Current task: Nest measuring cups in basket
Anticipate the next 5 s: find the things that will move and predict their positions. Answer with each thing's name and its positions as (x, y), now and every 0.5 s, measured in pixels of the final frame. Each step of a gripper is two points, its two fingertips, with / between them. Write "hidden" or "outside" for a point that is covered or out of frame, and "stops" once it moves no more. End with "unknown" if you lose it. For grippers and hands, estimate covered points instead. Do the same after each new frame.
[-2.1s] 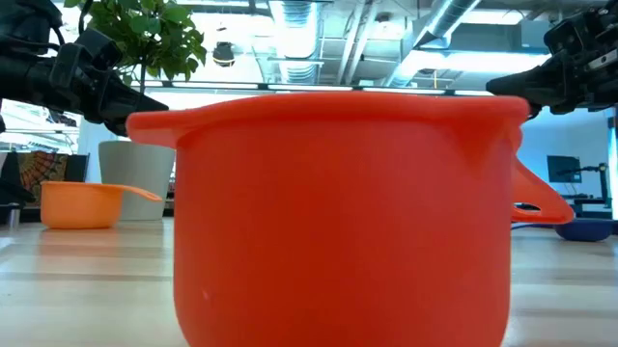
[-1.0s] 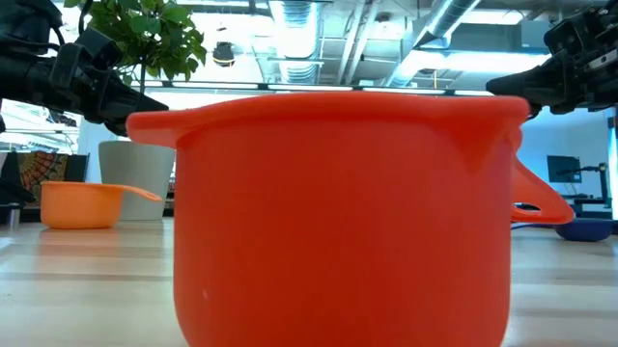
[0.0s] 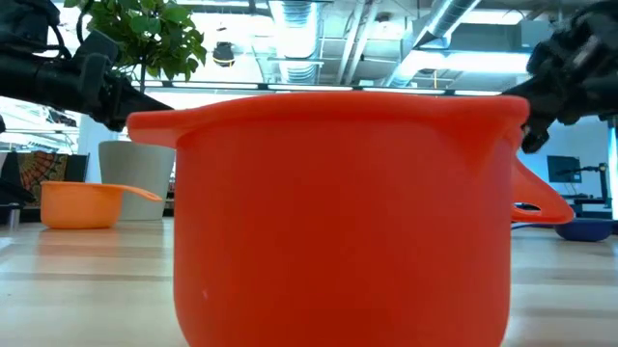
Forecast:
red measuring cup: (347, 218) (347, 218) (347, 218) (347, 218) (347, 218) (347, 218) (347, 218) (347, 218) (347, 218) (346, 218) (336, 210)
robot's left gripper: (172, 118)/(172, 116) (171, 121)/(172, 120) (161, 118)/(165, 118) (171, 124)/(172, 123) (171, 108)/(168, 103) (164, 99)/(159, 92) (164, 91)/(157, 80) (220, 76)/(214, 62) (305, 106)/(301, 89) (341, 115)/(333, 79) (323, 170)/(306, 129)
robot's right gripper: (485, 109)/(483, 113) (473, 164)/(473, 166) (448, 142)/(456, 150) (416, 131)/(429, 143) (374, 118)/(381, 132) (346, 119)/(350, 133) (315, 101)/(320, 115) (339, 126)/(344, 135) (414, 143)/(421, 148) (453, 121)/(462, 127) (473, 112)/(481, 120)

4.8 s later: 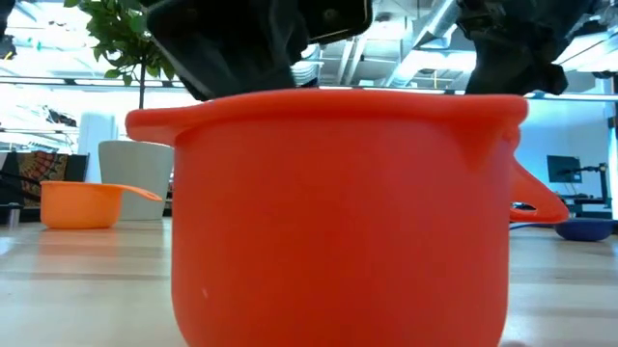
red measuring cup: (345, 217) (323, 200) (241, 185) (162, 141) (134, 117) (120, 135) (105, 153) (96, 170) (94, 187) (93, 200) (93, 200)
robot's left gripper: (324, 189)/(312, 153) (313, 221)/(297, 196) (283, 231)/(282, 230) (203, 146)/(203, 146) (156, 118)/(156, 118) (122, 155)/(121, 155) (122, 157)/(120, 157) (115, 173)/(113, 173) (131, 159)/(120, 160) (234, 132)/(232, 128) (302, 169)/(302, 167)
robot's right gripper: (462, 113)/(471, 121) (473, 111)/(482, 120) (470, 114)/(478, 122) (447, 102)/(456, 109) (407, 141)/(418, 144) (390, 154)/(401, 156) (388, 150)/(399, 153) (387, 150)/(398, 154) (387, 151)/(398, 154) (398, 146)/(407, 148) (434, 127)/(445, 127)

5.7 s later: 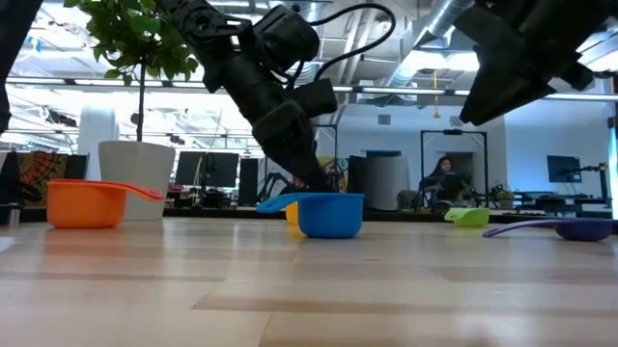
light blue measuring cup: (323, 213) (305, 212) (277, 212) (259, 213) (260, 213) (259, 213) (248, 206) (191, 173) (138, 151) (99, 177) (95, 191)
robot's left gripper: (330, 200)/(330, 199) (315, 209)/(315, 209) (280, 194)/(280, 194) (265, 186)/(266, 188) (295, 178)/(284, 181) (288, 206)/(276, 208) (276, 207)/(275, 207) (213, 140)/(213, 140) (123, 140)/(123, 140) (89, 170)/(89, 170) (84, 170)/(88, 169)
robot's right gripper: (460, 120)/(471, 122) (430, 124)/(442, 129) (431, 126)/(443, 130) (435, 124)/(447, 128) (432, 123)/(444, 129) (432, 124)/(445, 129) (434, 125)/(446, 130) (434, 125)/(447, 130) (423, 131)/(435, 134) (417, 136)/(429, 138) (417, 137)/(428, 138)

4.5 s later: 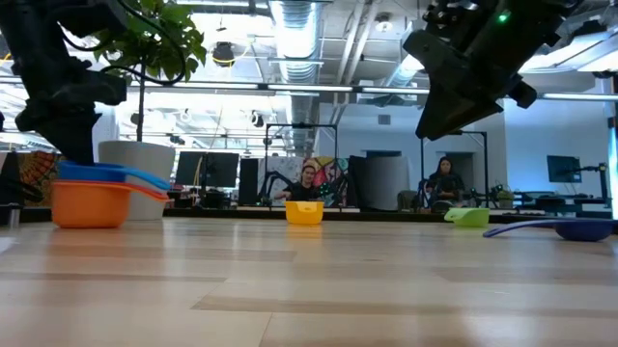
light blue measuring cup: (99, 177) (95, 191) stops
yellow measuring cup: (304, 212) (304, 212) (304, 212) (304, 212) (304, 212) (304, 212) (306, 212) (303, 211) (291, 202) (276, 182) (262, 157)
robot's left gripper: (89, 170)/(89, 170) (84, 170)/(88, 169) (153, 138)/(156, 132) (223, 140)/(226, 136) (266, 147)/(268, 146) (230, 166)/(233, 166) (212, 158)/(214, 160) (211, 158)/(213, 160) (205, 159)/(206, 161) (248, 134)/(243, 137) (268, 133)/(261, 141)
robot's right gripper: (417, 136)/(429, 138) (417, 137)/(428, 138) (417, 134)/(429, 136) (460, 105)/(470, 109) (410, 140)/(430, 141) (316, 173)/(336, 183) (294, 214)/(314, 227) (291, 208)/(303, 217) (293, 215)/(294, 216) (298, 180)/(298, 181) (292, 159)/(292, 159)

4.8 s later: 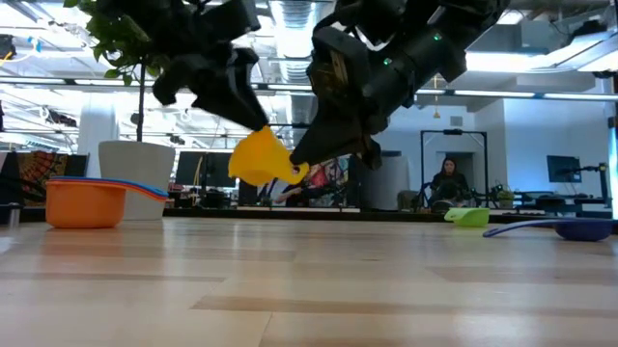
yellow measuring cup: (265, 158) (258, 155) (189, 154) (129, 153) (95, 167) (87, 186) stops
green measuring cup: (468, 217) (468, 217) (468, 217) (468, 217) (468, 217) (468, 217) (468, 217) (468, 217) (468, 217) (461, 216) (423, 216)
robot's left gripper: (269, 126)/(263, 132) (265, 138)/(264, 139) (186, 145)/(186, 145) (115, 134)/(115, 134) (84, 164)/(84, 164) (77, 169)/(81, 170) (163, 130)/(164, 127) (212, 144)/(213, 143) (207, 153)/(208, 154) stops
robot's right gripper: (293, 161)/(294, 162) (291, 156)/(291, 157) (290, 152)/(301, 160) (288, 149)/(307, 161) (289, 149)/(307, 160) (288, 149)/(308, 161) (374, 137)/(392, 141) (471, 153)/(486, 146) (479, 205)/(491, 201) (477, 211)/(488, 209) (425, 203)/(431, 204)

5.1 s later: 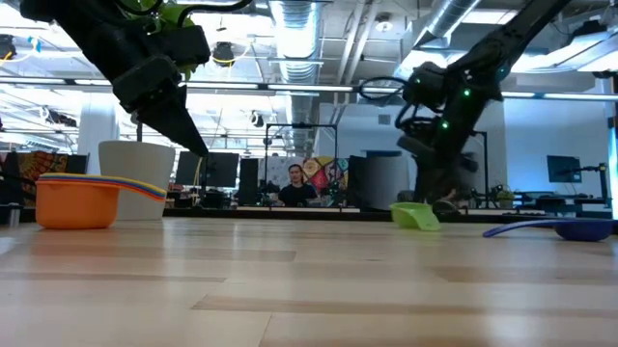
green measuring cup: (414, 216) (409, 216) (408, 216) (405, 216) (390, 197) (350, 166) (297, 132) (279, 117) (282, 112) (266, 119) (241, 128)
robot's left gripper: (208, 152)/(209, 153) (208, 152)/(209, 153) (209, 151)/(210, 152) (210, 150)/(211, 151) (211, 150)/(213, 151) (250, 113)/(253, 112) (272, 85)/(274, 83) (264, 98)/(267, 98) (260, 110)/(260, 110) (262, 105)/(263, 105) (219, 110)/(221, 110)
robot's right gripper: (414, 199)/(419, 200) (417, 204)/(430, 206) (410, 201)/(428, 202) (397, 227)/(406, 226) (396, 216)/(396, 216) (325, 152)/(326, 152) (268, 123)/(269, 124) (273, 110)/(275, 110) (266, 91)/(268, 91) (266, 108)/(268, 108) (248, 128)/(249, 129)

